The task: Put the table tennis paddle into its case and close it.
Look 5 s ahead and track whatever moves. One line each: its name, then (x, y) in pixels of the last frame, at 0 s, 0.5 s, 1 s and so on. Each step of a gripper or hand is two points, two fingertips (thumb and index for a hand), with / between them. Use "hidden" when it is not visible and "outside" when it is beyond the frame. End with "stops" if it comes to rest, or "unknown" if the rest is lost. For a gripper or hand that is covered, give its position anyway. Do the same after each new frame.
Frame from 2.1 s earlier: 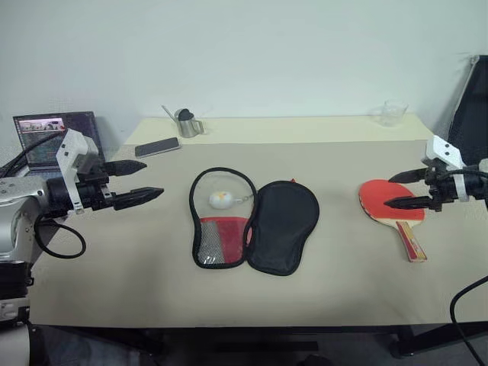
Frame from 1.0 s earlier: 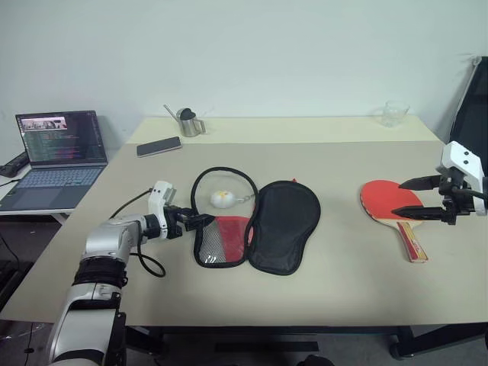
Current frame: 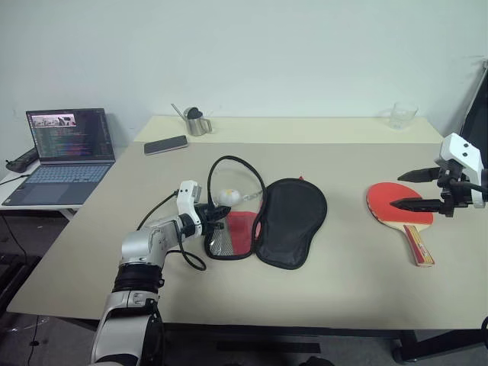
red table tennis paddle: (403, 214) (404, 214) (404, 215) (405, 215) (405, 215) (405, 215) (403, 214) (404, 215) (402, 214) (396, 212) (384, 209)
red and black paddle case: (266, 216) (266, 194) (271, 185) (278, 188) (285, 186) (290, 184) (285, 188) (285, 191) (284, 191) (279, 191) (271, 192)
white plush zipper charm: (230, 197) (238, 189) (246, 182) (249, 182) (255, 181) (258, 180) (258, 181) (260, 181) (260, 181) (255, 182) (247, 183)
left gripper: (226, 209)/(231, 208) (233, 192)/(236, 189) (242, 186)/(245, 183) (251, 190)/(254, 188) (260, 183)/(263, 180) (266, 178)/(269, 176) (257, 190)/(263, 189) (230, 198)/(240, 206) (213, 194)/(225, 211) (231, 181)/(241, 201) (227, 187)/(238, 206)
right gripper: (397, 178)/(390, 204) (396, 180)/(388, 204) (393, 182)/(386, 207) (392, 183)/(385, 208) (390, 184)/(383, 209) (388, 186)/(381, 209) (386, 187)/(379, 211) (397, 188)/(386, 212) (407, 204)/(394, 221) (400, 240)/(395, 241) (384, 228)/(378, 226)

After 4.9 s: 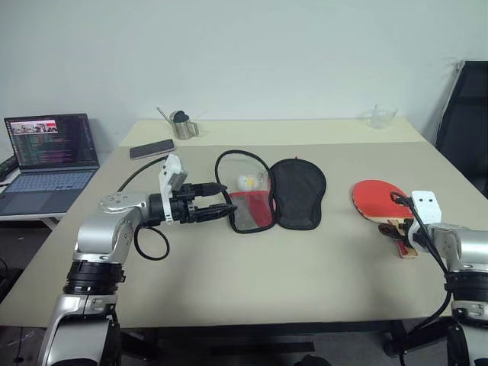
red table tennis paddle: (386, 210) (378, 205) (371, 171) (316, 159) (299, 166) (293, 174) (287, 181) (281, 182) (281, 178) stops
red and black paddle case: (271, 192) (268, 192) (268, 191) (268, 190) (267, 190) (264, 190) (262, 190) stops
white plush zipper charm: (248, 183) (246, 184) (244, 183) (245, 181) (244, 181) (241, 181) stops
left gripper: (227, 188)/(238, 207) (226, 186)/(237, 206) (221, 186)/(233, 206) (212, 190)/(226, 209) (209, 194)/(223, 213) stops
right gripper: (384, 228)/(378, 226) (383, 226)/(379, 223) (371, 193)/(368, 190) (318, 186)/(314, 183) (300, 193)/(296, 191) (294, 199)/(290, 196) (290, 204)/(286, 201) (284, 205)/(280, 202) stops

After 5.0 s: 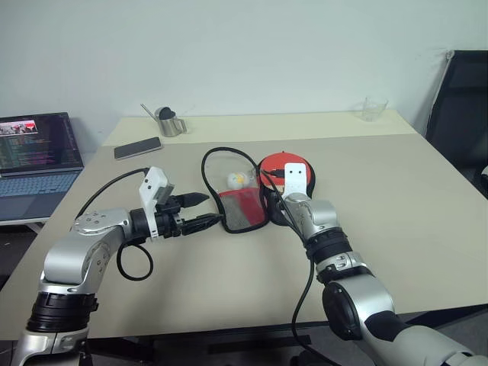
red table tennis paddle: (285, 178) (285, 179) (285, 181) (288, 181) (288, 181) (291, 181) (293, 181) stops
red and black paddle case: (258, 190) (258, 190) (258, 190) (262, 190) (262, 190) (264, 190) (266, 189) (277, 184) (295, 186) stops
white plush zipper charm: (238, 181) (238, 181) (238, 181) (241, 181) (241, 181) (243, 181) (245, 181) (246, 181) hidden hidden (249, 181)
left gripper: (210, 197)/(224, 217) (209, 197)/(223, 217) (208, 193)/(223, 213) (206, 181)/(223, 198) (180, 178)/(197, 192) (186, 186)/(199, 195) (192, 194)/(200, 198) (229, 183)/(235, 185) (268, 173)/(274, 174) (271, 168)/(278, 169) (217, 177)/(224, 188)
right gripper: (284, 202)/(281, 199) (285, 203)/(280, 200) (292, 201)/(273, 201) (309, 191)/(291, 194) (315, 187)/(295, 201) (319, 174)/(304, 192) (323, 160)/(314, 183) (327, 160)/(317, 182) (333, 157)/(321, 179) (332, 160)/(314, 178) (319, 204)/(311, 193)

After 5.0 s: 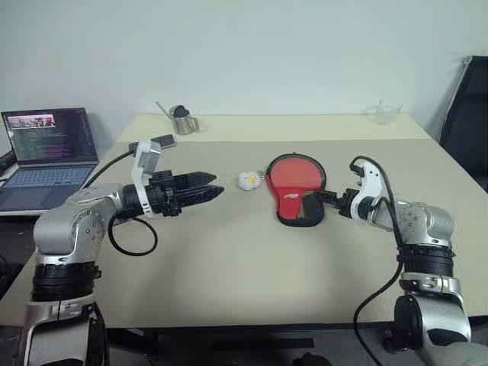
red table tennis paddle: (296, 181) (291, 181) (287, 181) (283, 181) (286, 188) (294, 206) (300, 241) (296, 248) stops
red and black paddle case: (297, 188) (291, 188) (287, 188) (283, 188) (286, 194) (295, 214) (301, 252) (297, 259) stops
white plush zipper charm: (249, 181) (244, 181) (240, 182) (238, 182) (241, 182) (247, 182) (255, 186) (255, 191) stops
left gripper: (217, 177)/(224, 188) (213, 180)/(226, 200) (210, 180)/(224, 200) (208, 178)/(223, 198) (209, 177)/(225, 197) (213, 179)/(228, 199) (223, 181)/(236, 201) (226, 180)/(239, 200) (226, 180)/(239, 200) (213, 165)/(231, 181) (229, 175)/(245, 187)
right gripper: (319, 204)/(311, 193) (322, 210)/(309, 197) (305, 211)/(295, 198) (299, 212)/(292, 202) (302, 222)/(298, 216) (313, 247)/(308, 242) (320, 294)/(316, 287) (317, 304)/(313, 299) (316, 307)/(310, 302) (351, 197)/(332, 210) (322, 207)/(302, 221)

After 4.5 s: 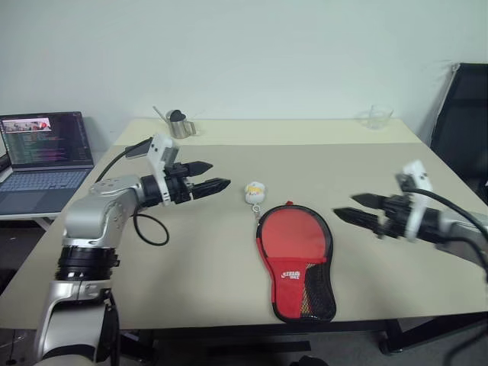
white plush zipper charm: (255, 193) (254, 192) (254, 192) (255, 189) (257, 186) (268, 183) (284, 179) (304, 182) (311, 193) (308, 195) (306, 196)
white handheld controller: hidden hidden hidden hidden hidden hidden (106, 164) (103, 195) (86, 215) hidden hidden
left gripper: (213, 165)/(231, 181) (229, 175)/(245, 187) (245, 184)/(259, 193) (254, 186)/(265, 193) (256, 184)/(262, 190) (268, 181)/(272, 186) (283, 178)/(287, 183) (302, 182)/(307, 186) (308, 190)/(313, 197) (302, 179)/(306, 201) (296, 173)/(305, 201)
right gripper: (351, 197)/(332, 210) (322, 207)/(302, 221) (293, 217)/(272, 232) (287, 219)/(265, 234) (286, 219)/(265, 234) (289, 226)/(267, 243) (294, 237)/(271, 255) (293, 238)/(269, 255) (295, 237)/(273, 255) (317, 227)/(304, 252) (342, 169)/(326, 189)
hand on the left: outside outside outside outside outside outside (105, 181)/(113, 144) (98, 216)/(134, 175) (74, 239)/(127, 192) outside outside

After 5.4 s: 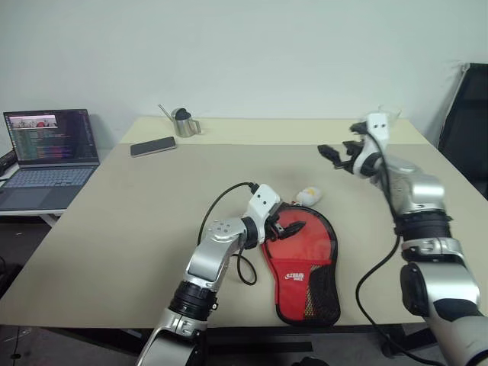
red table tennis paddle: (300, 252) (298, 252) (297, 252) (297, 252) (297, 252) (298, 252) (301, 253) (305, 254) (308, 255) (310, 256) (313, 257)
red and black paddle case: (302, 263) (299, 262) (298, 263) (298, 263) (297, 263) (299, 263) (301, 264) (306, 264) (308, 265) (311, 267) (313, 269)
white plush zipper charm: (309, 197) (304, 197) (304, 199) (304, 199) (304, 200) (318, 200) (336, 207) (355, 217) (365, 242) (369, 269) (374, 301)
white handheld controller: hidden hidden (2, 248) (4, 251) (6, 254) (4, 275) hidden hidden hidden hidden hidden
left gripper: (291, 207)/(306, 223) (288, 222)/(305, 235) (290, 227)/(306, 237) (290, 227)/(306, 236) (290, 227)/(306, 236) (291, 228)/(307, 236) (292, 227)/(308, 235) (294, 227)/(310, 235) (297, 228)/(313, 236) (300, 229)/(316, 237) (303, 230)/(319, 239)
right gripper: (342, 143)/(318, 147) (322, 173)/(300, 176) (311, 188)/(295, 190) (306, 192)/(293, 193) (303, 195)/(296, 194) (315, 197)/(309, 194) (333, 203)/(328, 200) (355, 214)/(349, 211) (363, 239)/(357, 237) (368, 265)/(362, 267) (374, 295)/(370, 302)
hand on the left: outside outside (27, 261)/(17, 254) (27, 269)/(17, 262) (31, 273)/(19, 266) (27, 300)/(16, 289) outside outside outside outside outside

